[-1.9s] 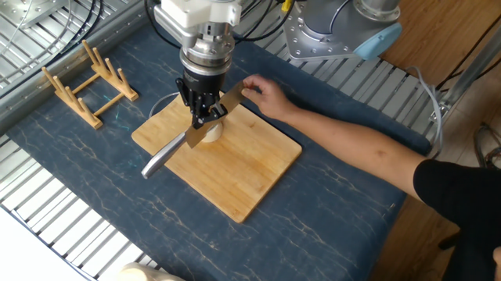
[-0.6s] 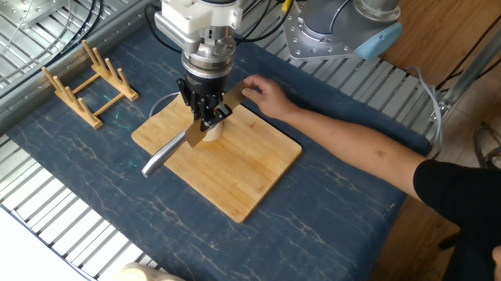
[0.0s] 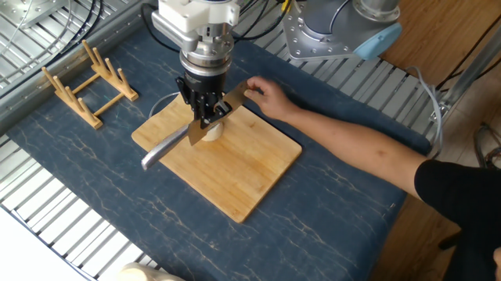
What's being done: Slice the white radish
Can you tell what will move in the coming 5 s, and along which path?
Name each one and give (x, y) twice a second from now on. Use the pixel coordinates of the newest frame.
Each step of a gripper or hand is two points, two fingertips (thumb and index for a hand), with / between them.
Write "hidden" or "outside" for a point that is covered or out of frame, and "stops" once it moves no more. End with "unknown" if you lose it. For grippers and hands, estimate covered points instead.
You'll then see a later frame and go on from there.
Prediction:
human hand on the left: (244, 93)/(247, 84) (246, 94)/(249, 85) (245, 94)/(248, 85) (245, 94)/(247, 84) (247, 92)/(247, 82) (259, 92)/(254, 81) (274, 111)/(267, 101) (273, 112)/(267, 102) (260, 96)/(258, 86) (247, 88)/(249, 80) (247, 88)/(250, 80)
gripper: (206, 127)/(199, 121) (205, 125)/(198, 119) (205, 122)/(199, 118) (203, 119)/(202, 119) (205, 119)/(205, 118) (205, 119)/(204, 118) (203, 119)/(203, 119) (202, 121)/(202, 121) (203, 118)/(203, 118) stops

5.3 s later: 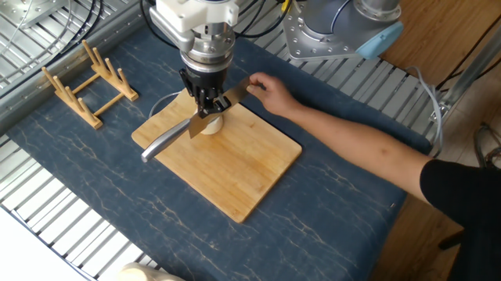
steel cleaver knife: (201, 117) (201, 117) (202, 117) (200, 117) (196, 119) (197, 122) (197, 124) stops
human hand on the right: outside (319, 165)/(303, 154) (467, 193)/(458, 184) (499, 211)/(492, 203) (499, 220)/(492, 212) outside (499, 236)/(492, 228) (499, 235)/(492, 227) (499, 234)/(492, 226) (497, 242)/(490, 235) (495, 249)/(488, 243)
gripper: (204, 114)/(204, 113) (205, 113)/(204, 113) (205, 113)/(205, 113) (203, 114)/(203, 114) (200, 116)/(199, 116) (200, 120)/(200, 119) (201, 121)/(200, 120) (206, 124)/(200, 119) (207, 126)/(201, 121) (207, 128)/(202, 124) (210, 128)/(205, 125)

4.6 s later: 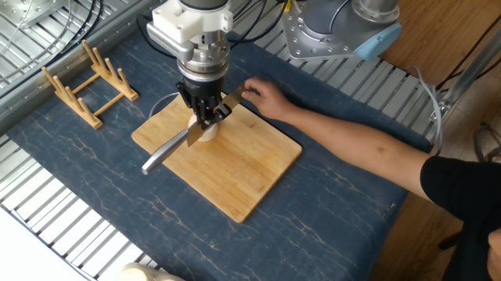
steel cleaver knife: (198, 126) (200, 127) (198, 124) (192, 119) (186, 120) (184, 122) (183, 123) stops
white radish chunk: (203, 127) (206, 130) (204, 126) (198, 121) (193, 122) (191, 125) stops
white radish end slice: (209, 133) (212, 137) (210, 133) (204, 128) (199, 129) (196, 132) stops
human hand on the left: (242, 94)/(245, 85) (242, 94)/(243, 85) (245, 91)/(243, 83) (259, 93)/(254, 85) (311, 163)/(308, 156) (325, 184)/(326, 178) (328, 188)/(329, 182) stops
gripper: (208, 128)/(202, 124) (210, 127)/(206, 125) (207, 121)/(207, 121) (201, 118)/(201, 118) (195, 119)/(195, 119) (194, 121)/(193, 121) (191, 124)/(191, 124) (190, 126)/(189, 126) (189, 128)/(189, 128) (189, 131)/(189, 131) (189, 133)/(189, 133)

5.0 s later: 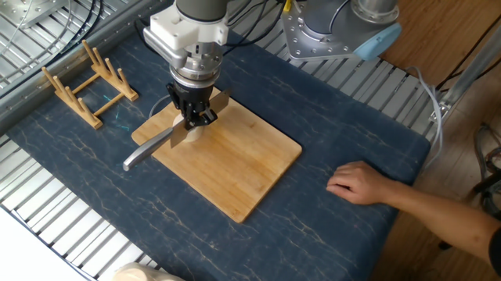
steel cleaver knife: (181, 126) (181, 127) (180, 129) (180, 130) (179, 130) (182, 133) (187, 133) (187, 125) (185, 119) (182, 116) (179, 116)
white radish end slice: (194, 134) (194, 134) (194, 134) (194, 134) (195, 135) (198, 137) (202, 140) stops
gripper: (190, 134)/(189, 133) (191, 136)/(191, 136) (192, 138)/(191, 138) (191, 139)/(191, 139) (191, 139)/(191, 139) (193, 139)/(193, 139) (195, 134)/(195, 134) (194, 125)/(194, 125) (192, 119)/(191, 119) (188, 116)/(188, 115) (186, 116)/(185, 115)

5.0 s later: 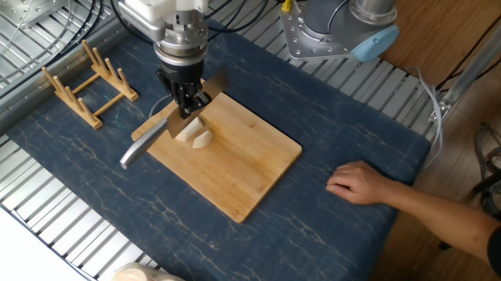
gripper: (186, 116)/(185, 115) (180, 118)/(180, 117) (182, 118)/(181, 118) (182, 119)/(181, 118) (182, 120)/(182, 120) (182, 120)/(182, 120) (181, 120)/(181, 119) (181, 120)/(181, 120) (181, 121)/(181, 121) (180, 123)/(179, 123) (177, 126)/(177, 125)

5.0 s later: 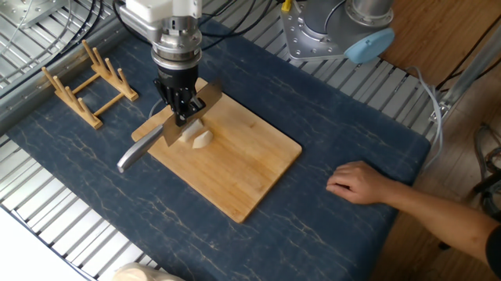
human hand on the left: (326, 188)/(328, 182) (326, 188)/(328, 182) (326, 188)/(328, 182) (326, 188)/(328, 182) (326, 188)/(328, 182) (326, 188)/(328, 182) (326, 188)/(328, 182) (326, 188)/(328, 182) (326, 188)/(328, 182) (270, 130)/(265, 117) (215, 87)/(210, 81)
gripper: (177, 126)/(177, 125) (174, 128)/(173, 128) (171, 131)/(170, 130) (171, 130)/(170, 130) (173, 128)/(173, 127) (174, 127)/(174, 127) (174, 125)/(174, 125) (174, 128)/(173, 127) (175, 132)/(175, 132) (179, 134)/(176, 132) (183, 136)/(178, 132)

